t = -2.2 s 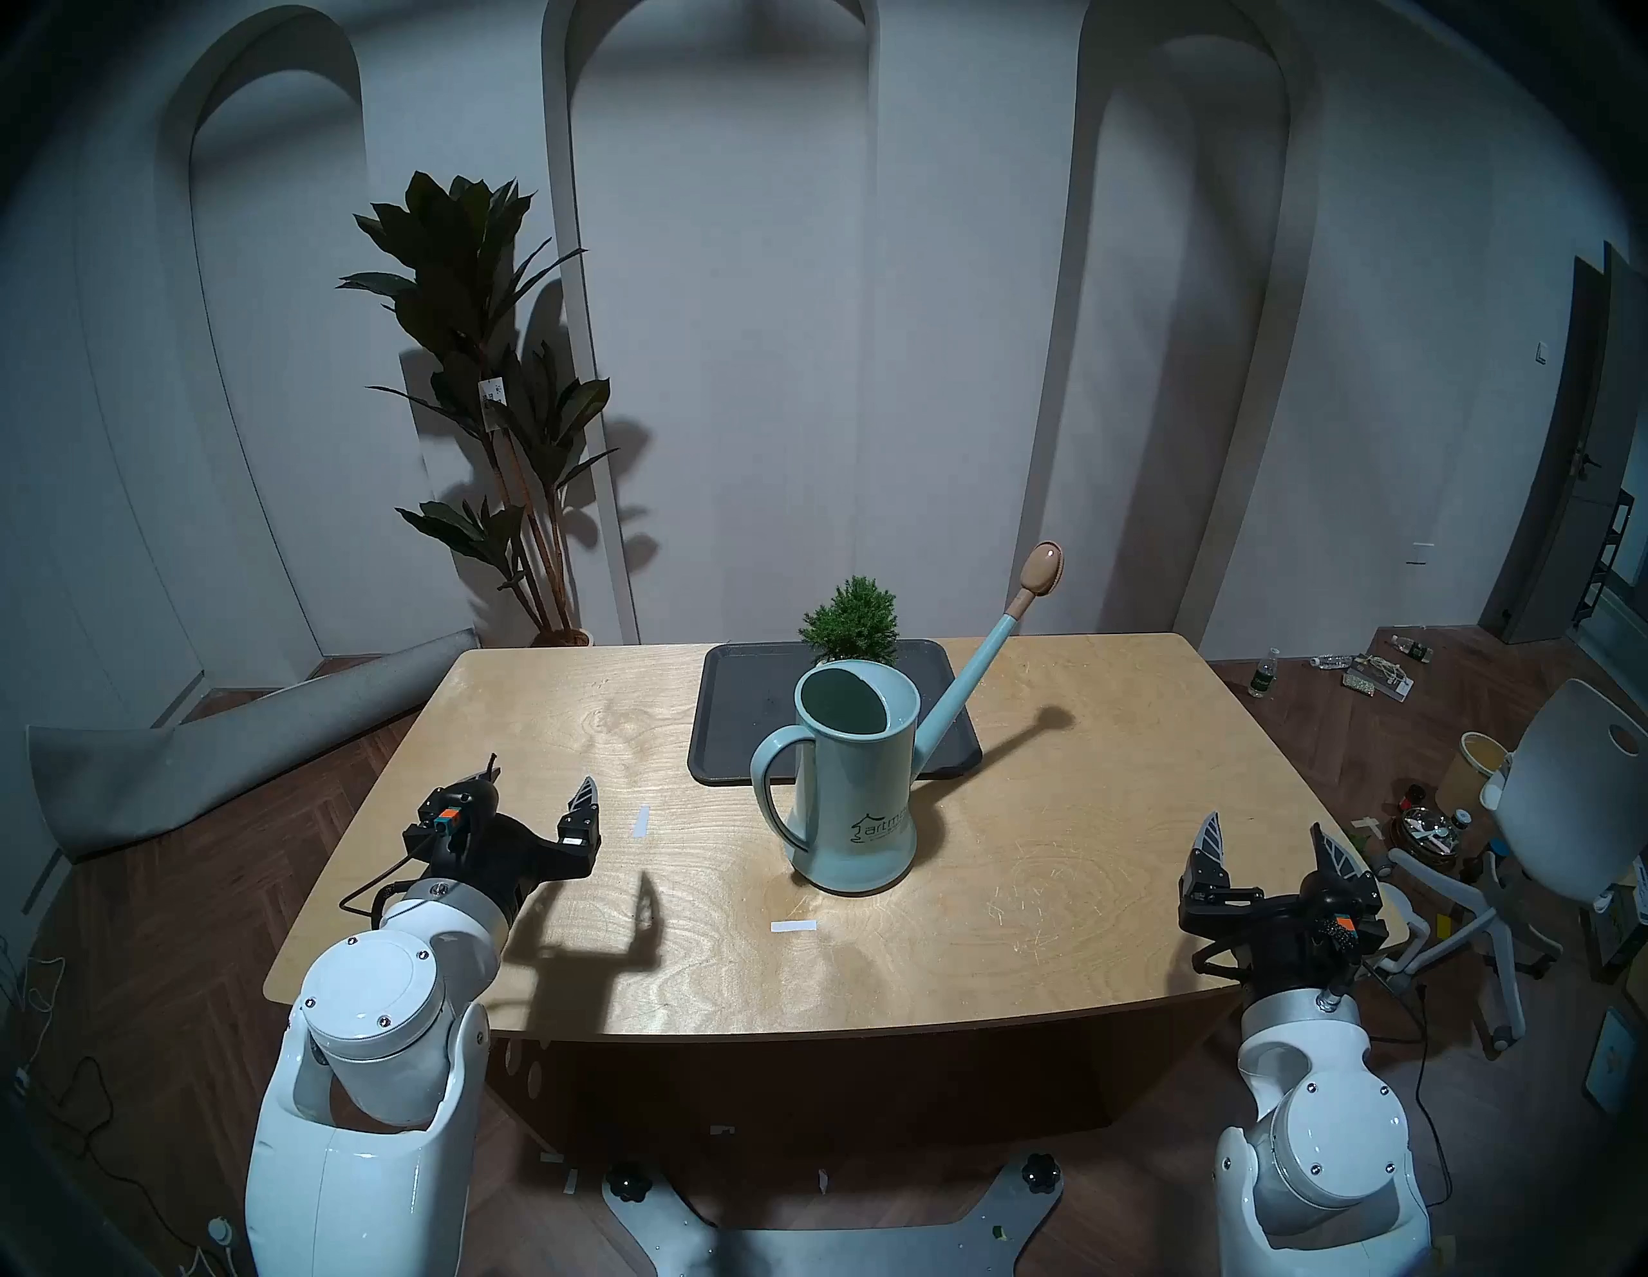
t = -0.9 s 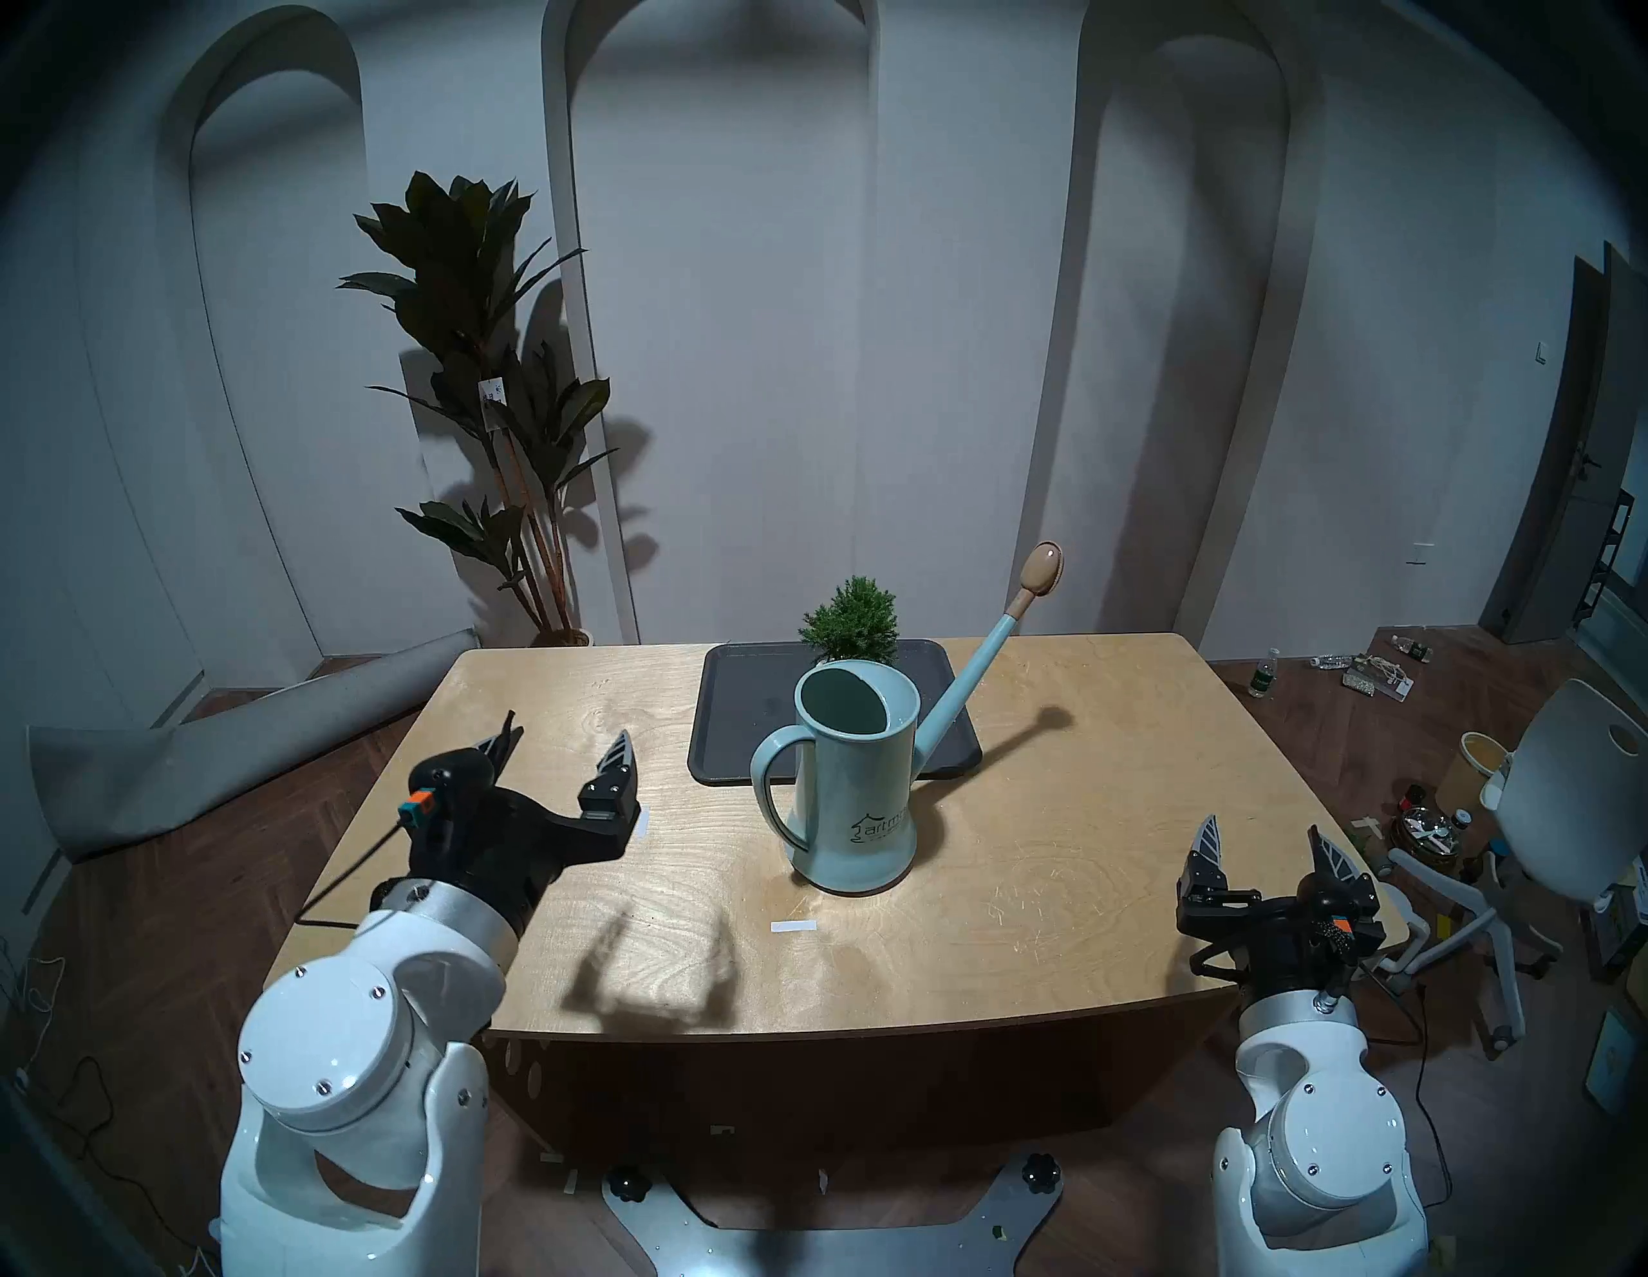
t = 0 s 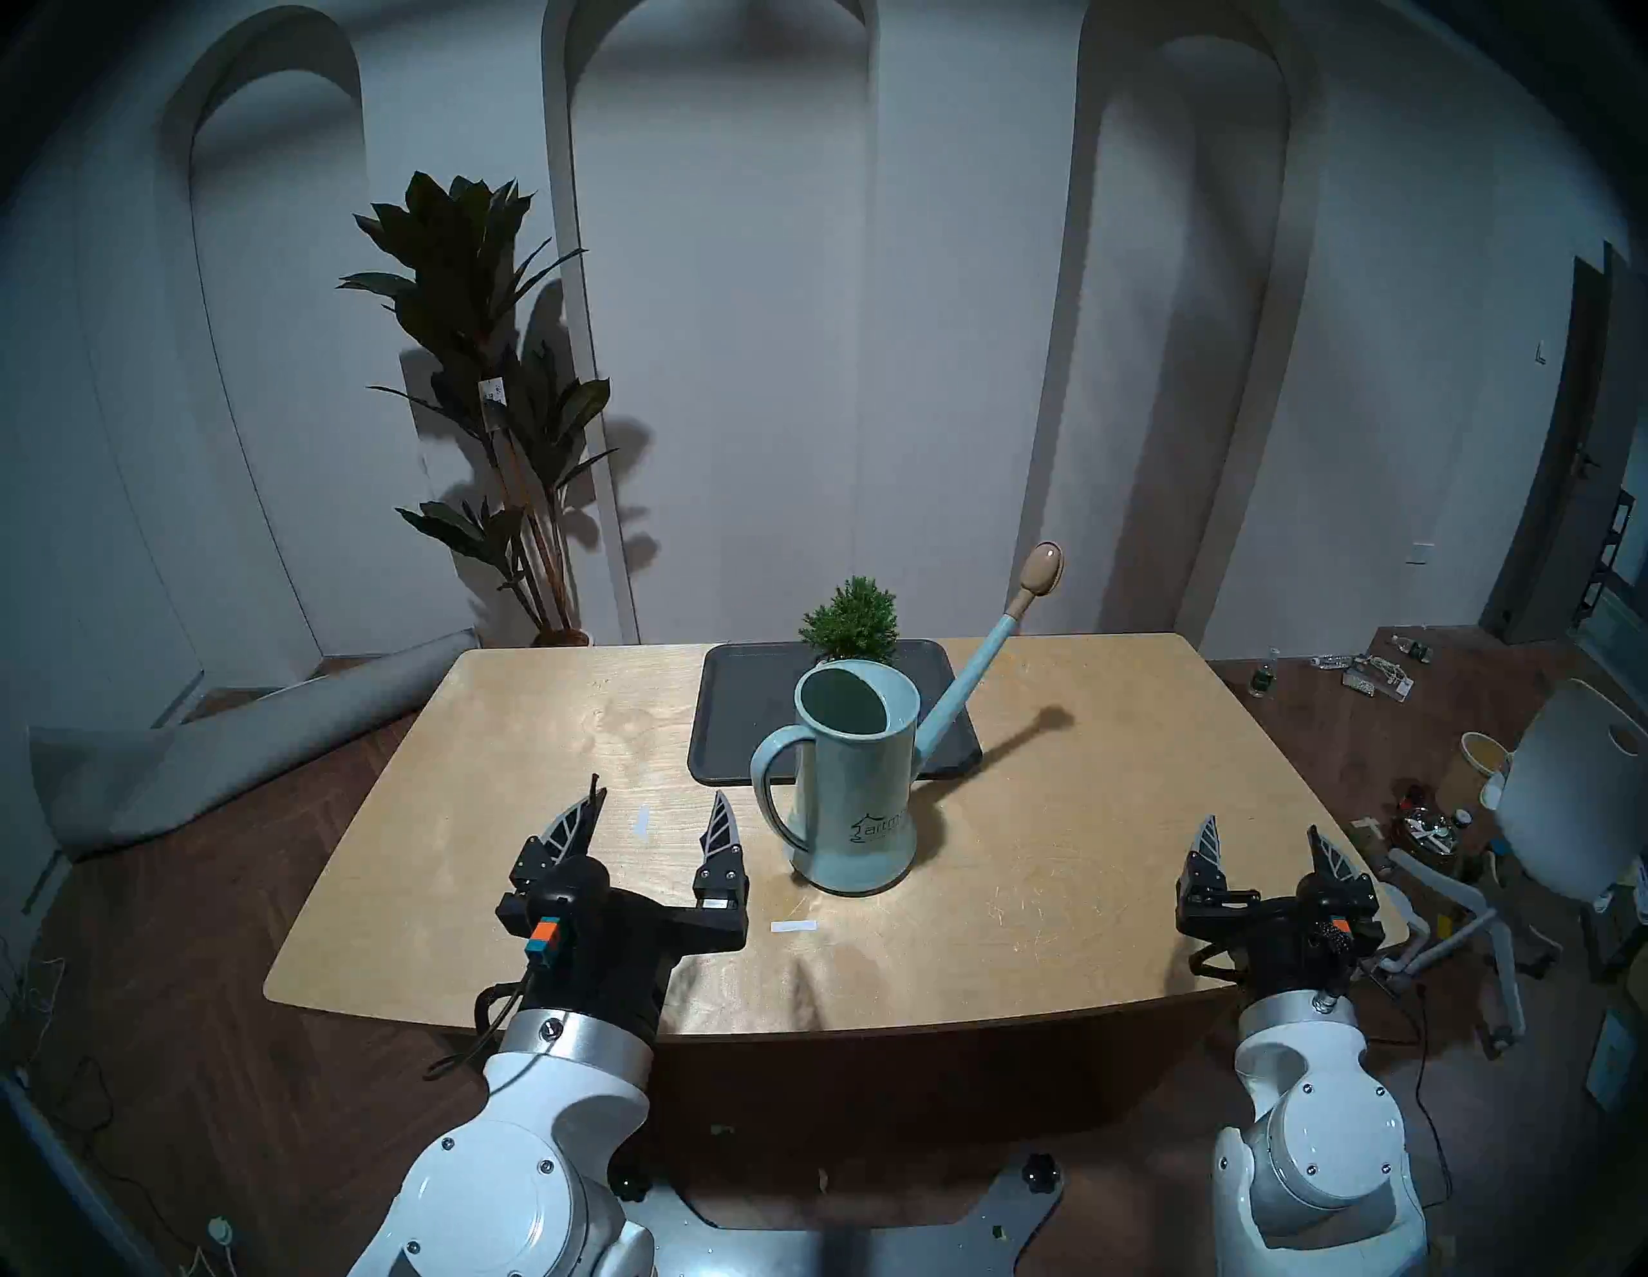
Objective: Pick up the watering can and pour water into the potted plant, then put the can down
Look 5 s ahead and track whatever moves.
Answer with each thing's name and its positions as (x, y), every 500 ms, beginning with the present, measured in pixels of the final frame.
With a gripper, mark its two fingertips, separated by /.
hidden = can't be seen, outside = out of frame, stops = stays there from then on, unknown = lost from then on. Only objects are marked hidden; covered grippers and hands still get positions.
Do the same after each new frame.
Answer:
robot's left gripper: (605, 794)/(713, 797) (655, 793)/(758, 797) (708, 774)/(810, 784) (748, 801)/(842, 817) (732, 798)/(822, 806) (708, 794)/(794, 789) (701, 787)/(784, 770) (692, 765)/(775, 744) (665, 773)/(747, 759) (628, 743)/(705, 726) (696, 721)/(737, 712)

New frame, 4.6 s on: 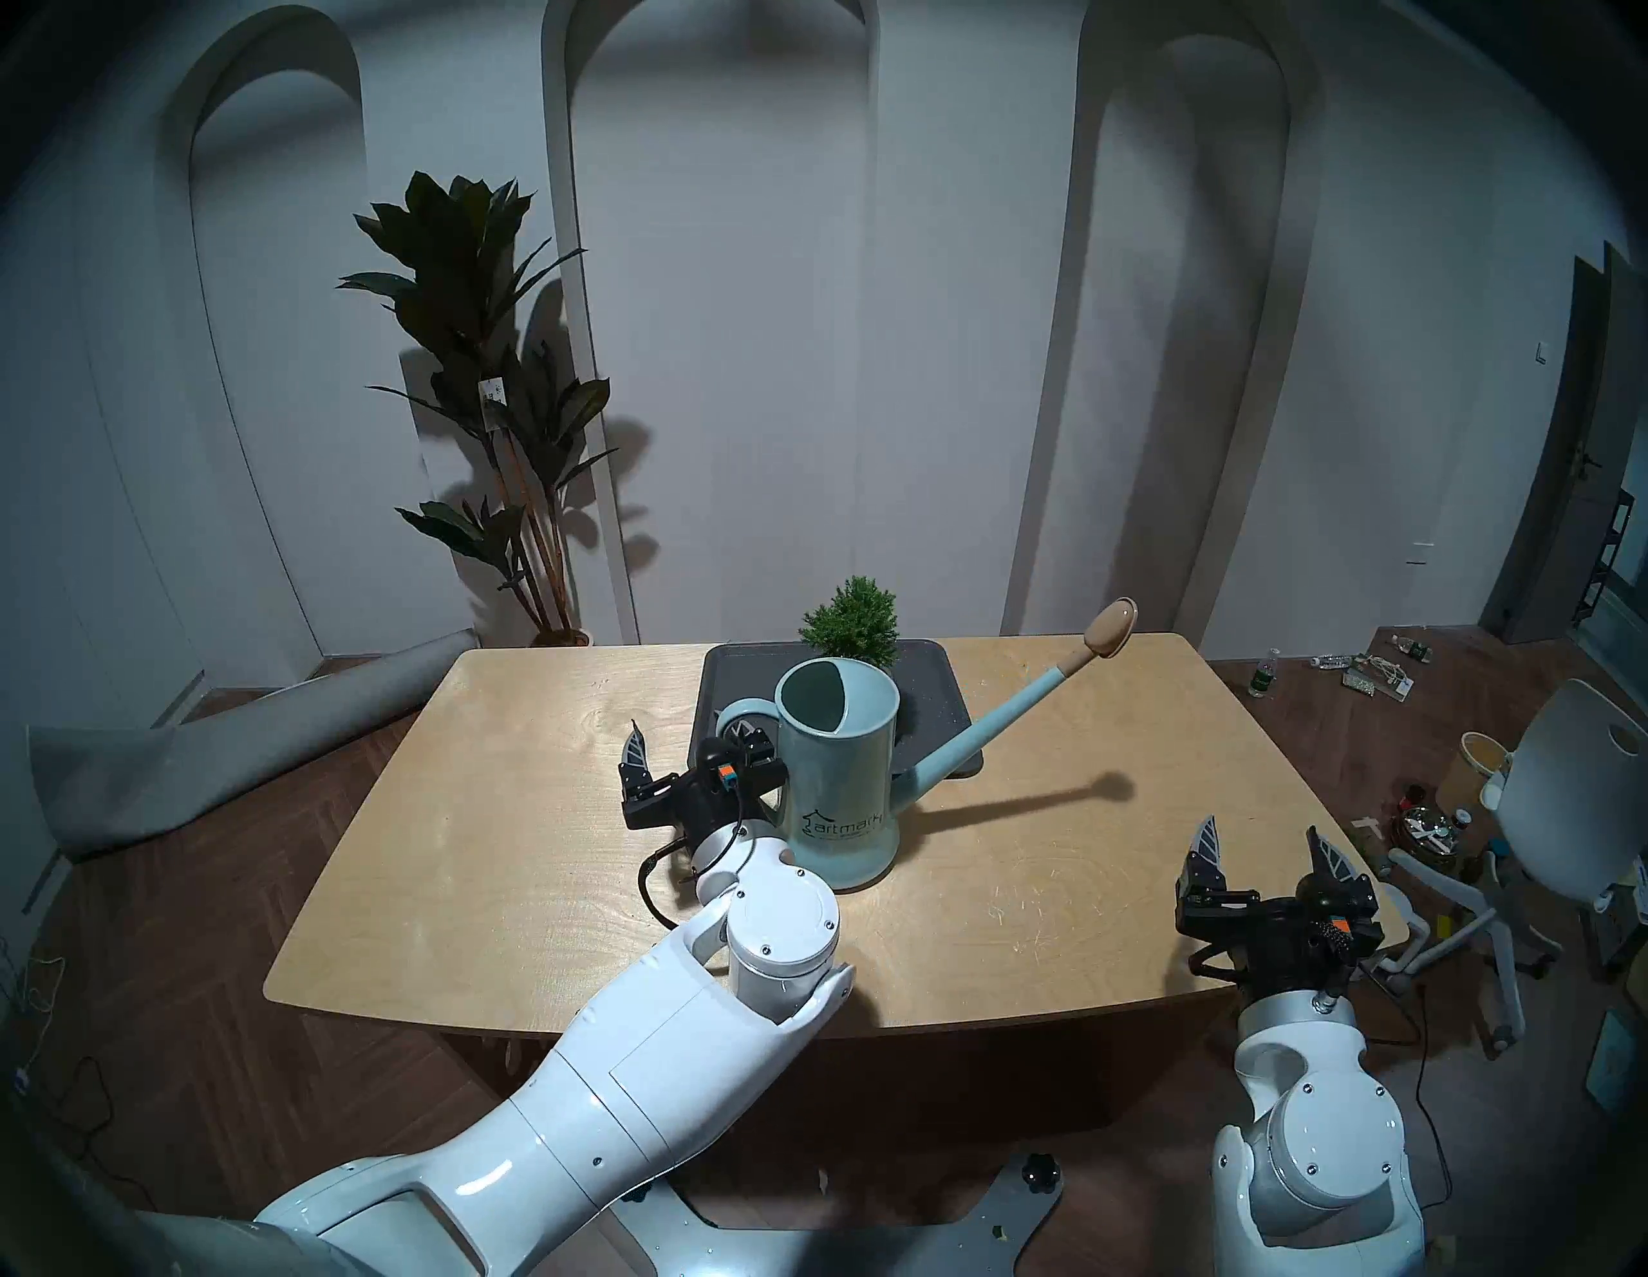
light blue watering can: (852, 762) (837, 741) (793, 743) (754, 739) (721, 723) (699, 694) (676, 658) (642, 600) (624, 574) (616, 558) (598, 545)
robot's left gripper: (631, 736)/(708, 718) (703, 715)/(719, 711) (666, 699)/(679, 696) (621, 678)/(634, 674) (589, 652)/(602, 646) (565, 636)/(577, 630) (527, 592)/(539, 585) (477, 504)/(489, 497) (495, 479)/(507, 475) (491, 440)/(504, 438) (501, 434)/(512, 433)

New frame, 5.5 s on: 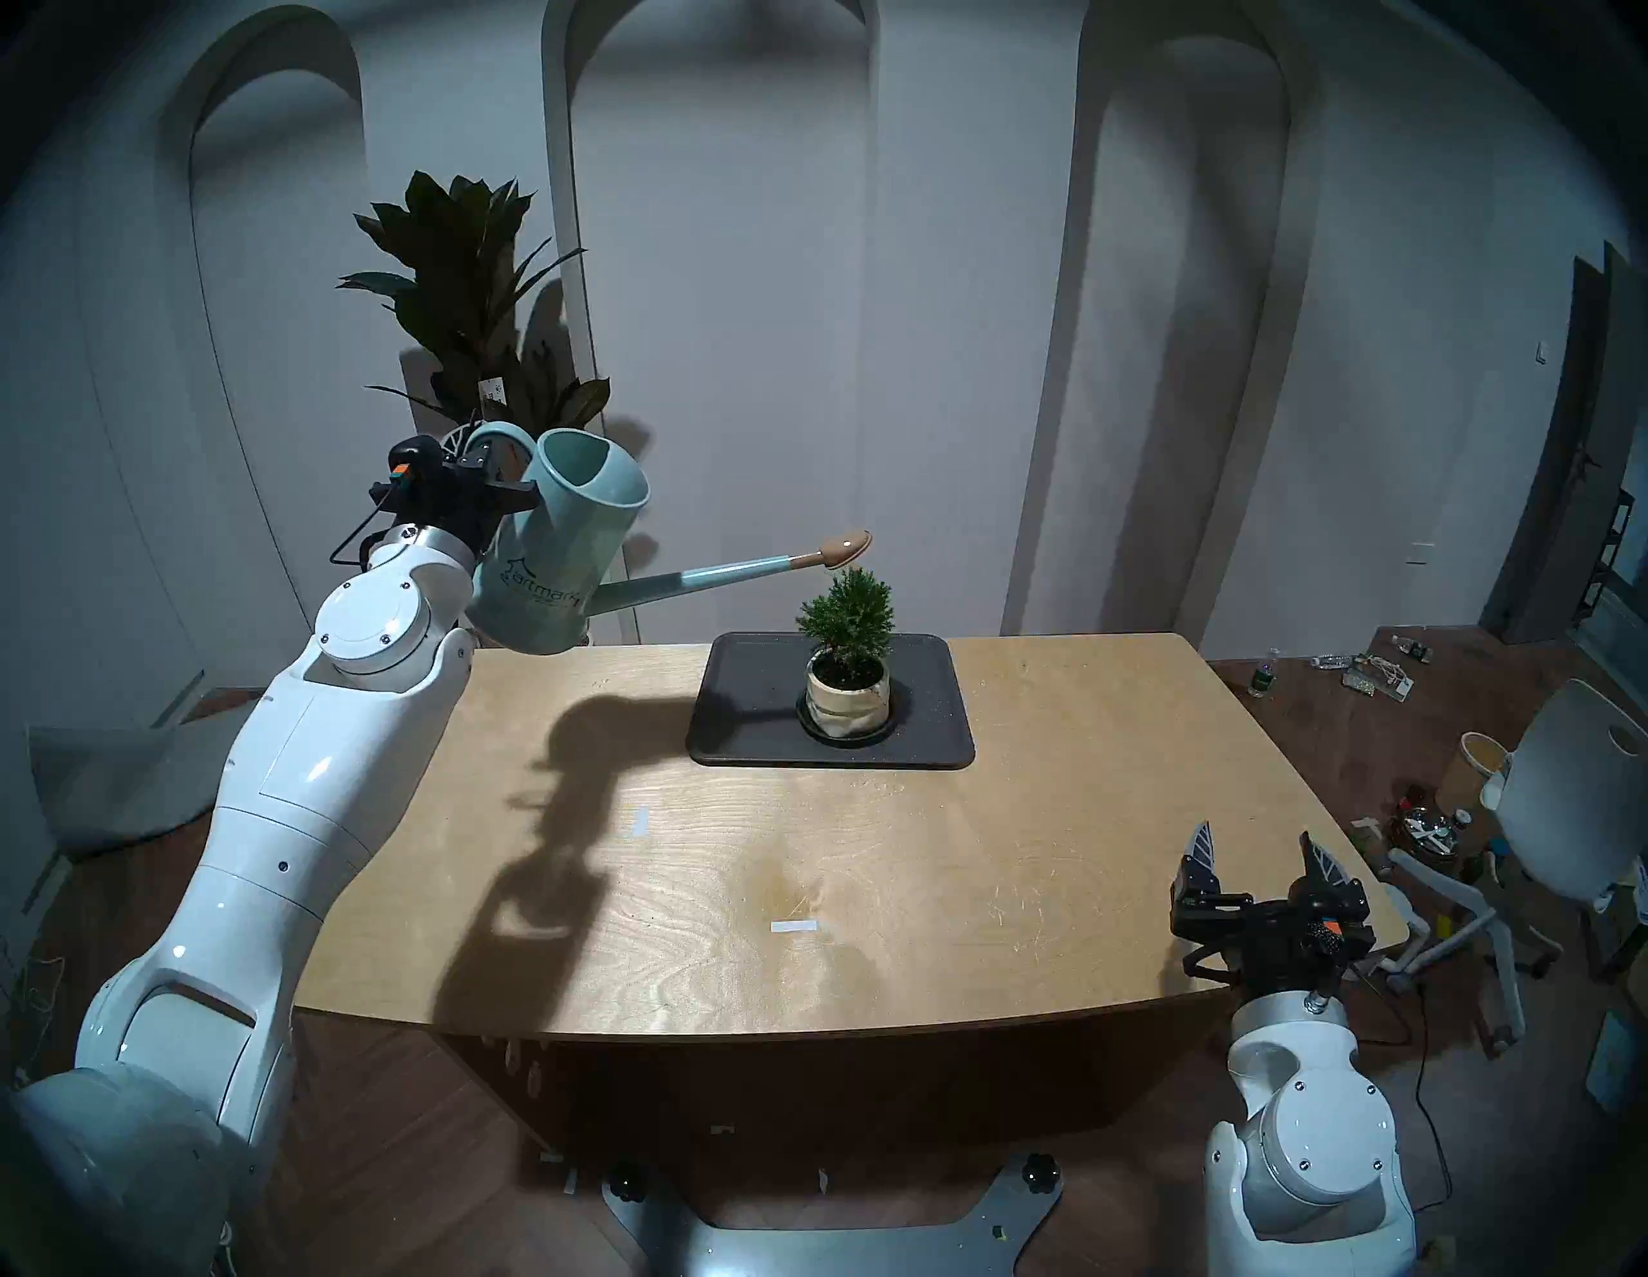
light blue watering can: (574, 541) (556, 521) (547, 498) (555, 473) (567, 450) (572, 434) (572, 422) (548, 407) (543, 422) (547, 413) (551, 404)
robot's left gripper: (468, 423)/(479, 423) (441, 409)/(452, 409) (444, 371)/(455, 373) (457, 330)/(468, 332) (481, 301)/(492, 304) (490, 273)/(501, 278) (496, 262)/(507, 267) (468, 239)/(477, 244) (452, 272)/(461, 275) (464, 251)/(474, 255) (484, 243)/(493, 247)

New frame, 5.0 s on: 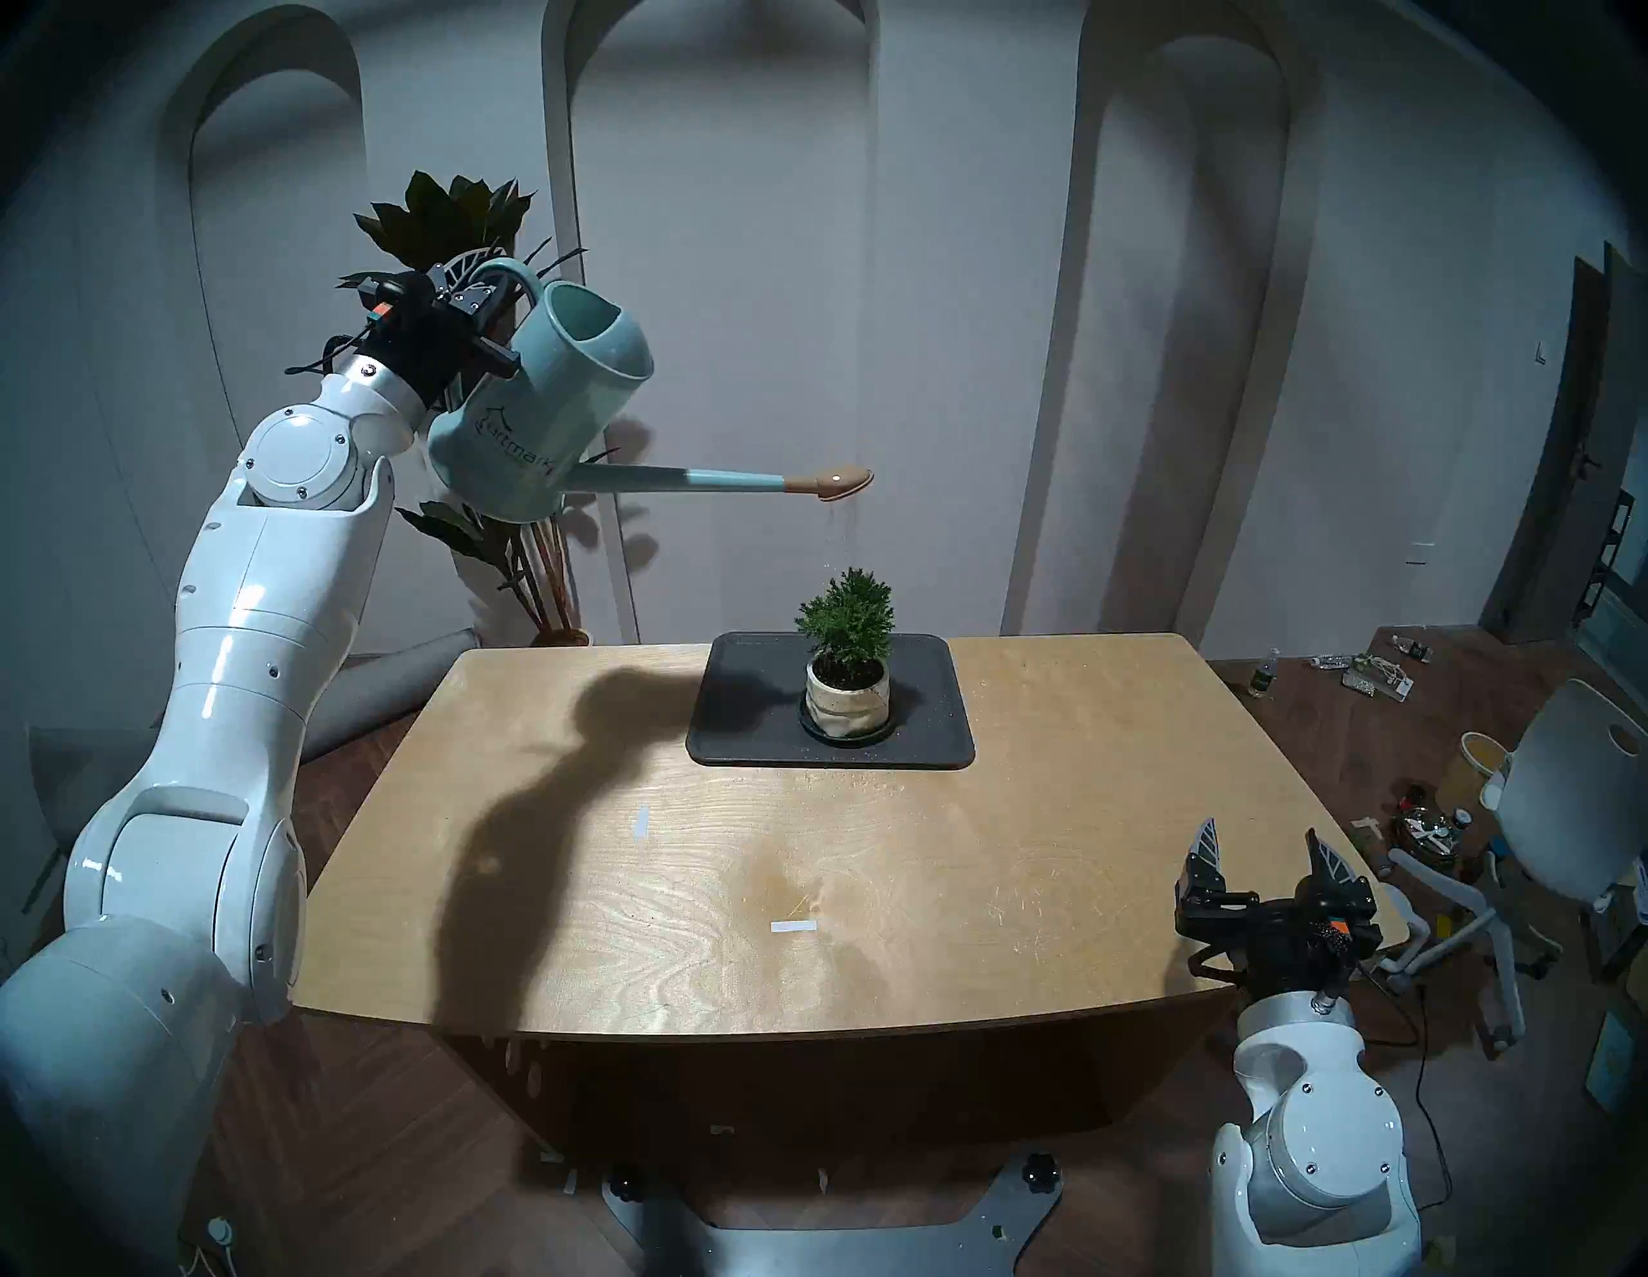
light blue watering can: (551, 404) (583, 391) (591, 403) (580, 403) (548, 440) (545, 570) (573, 654) (603, 685) (606, 695) stops
robot's left gripper: (484, 243)/(493, 247) (521, 223)/(530, 228) (531, 246)/(540, 251) (520, 243)/(529, 248) (442, 285)/(451, 286) (423, 498)/(429, 495) (457, 606)/(461, 602) (490, 606)/(495, 604) (496, 636)/(502, 633) (480, 648)/(486, 645) (453, 650)/(501, 628)

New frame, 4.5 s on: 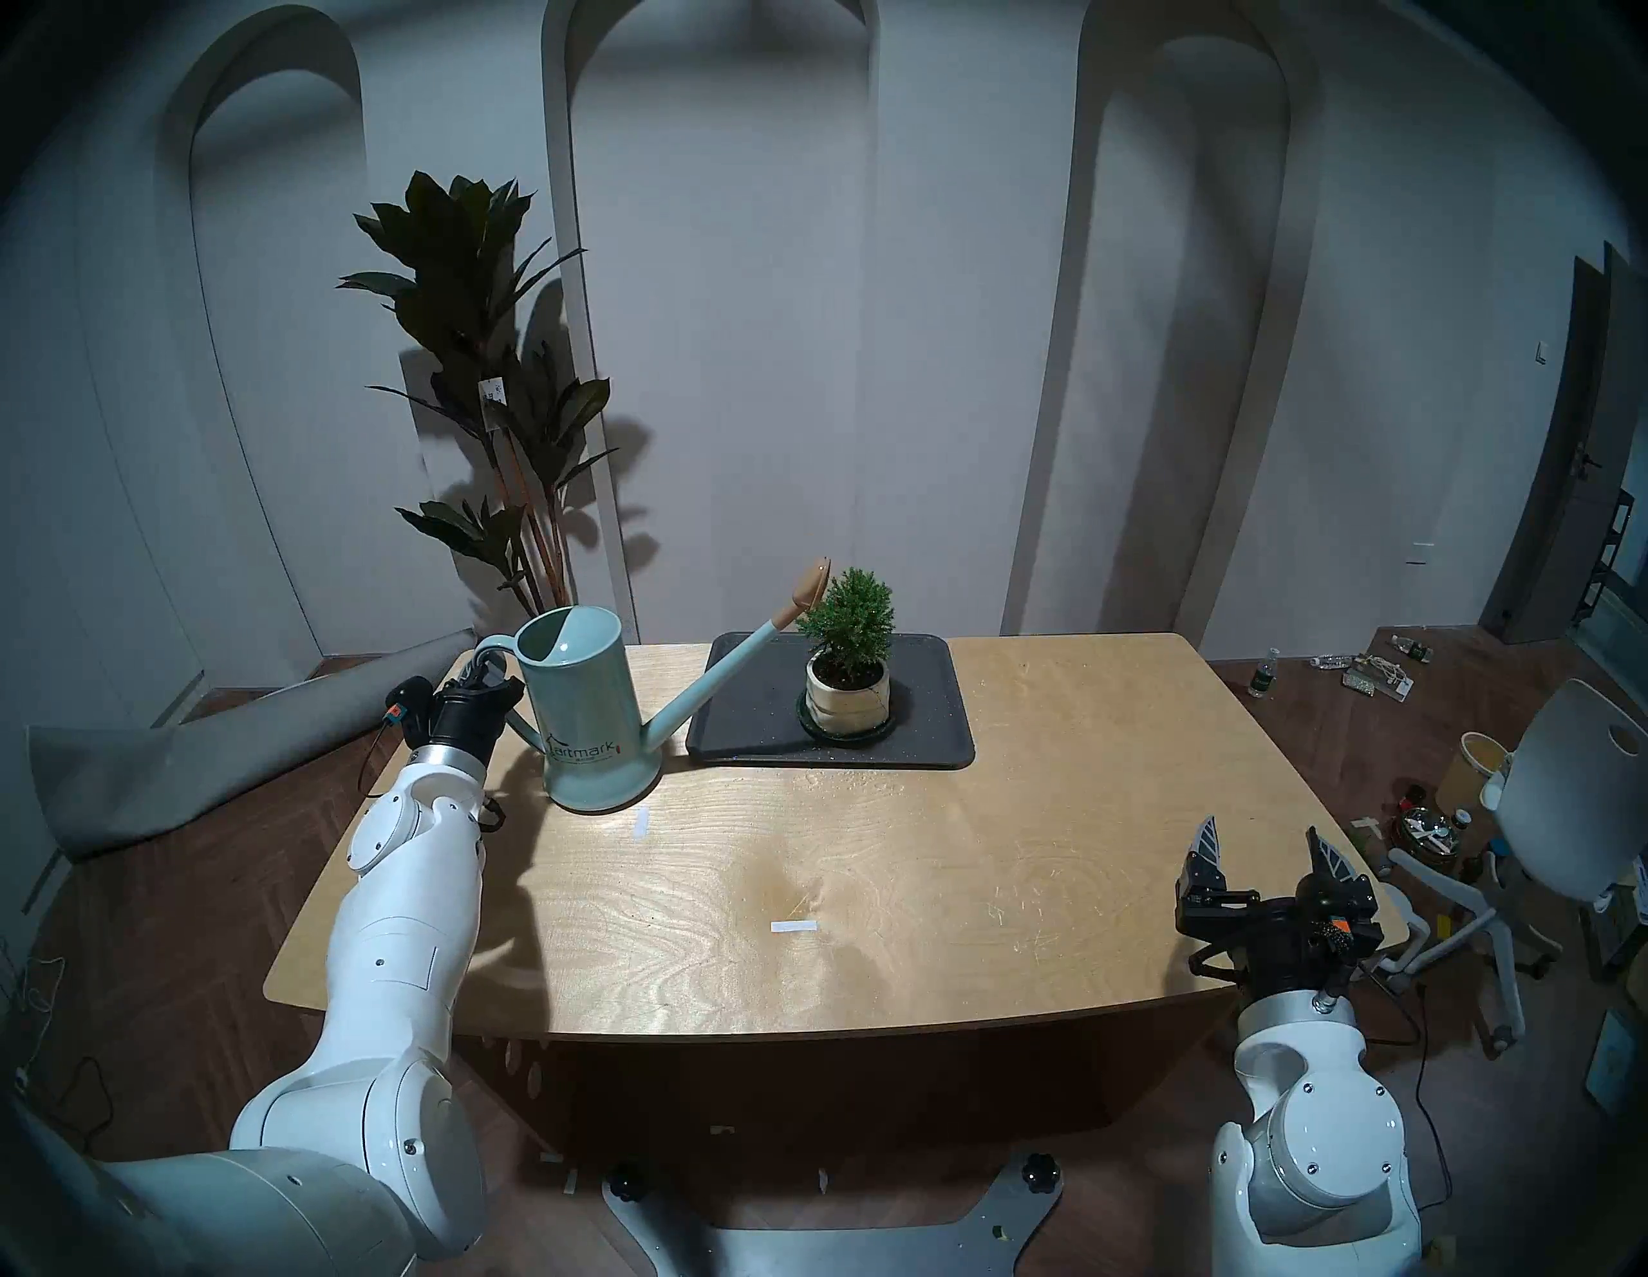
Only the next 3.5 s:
robot's left gripper: (480, 648)/(486, 645) (453, 650)/(501, 628) (449, 660)/(499, 646) (461, 670)/(516, 676) (409, 669)/(464, 697) (305, 674)/(365, 686) (395, 787)/(453, 805) (441, 817)/(501, 834)

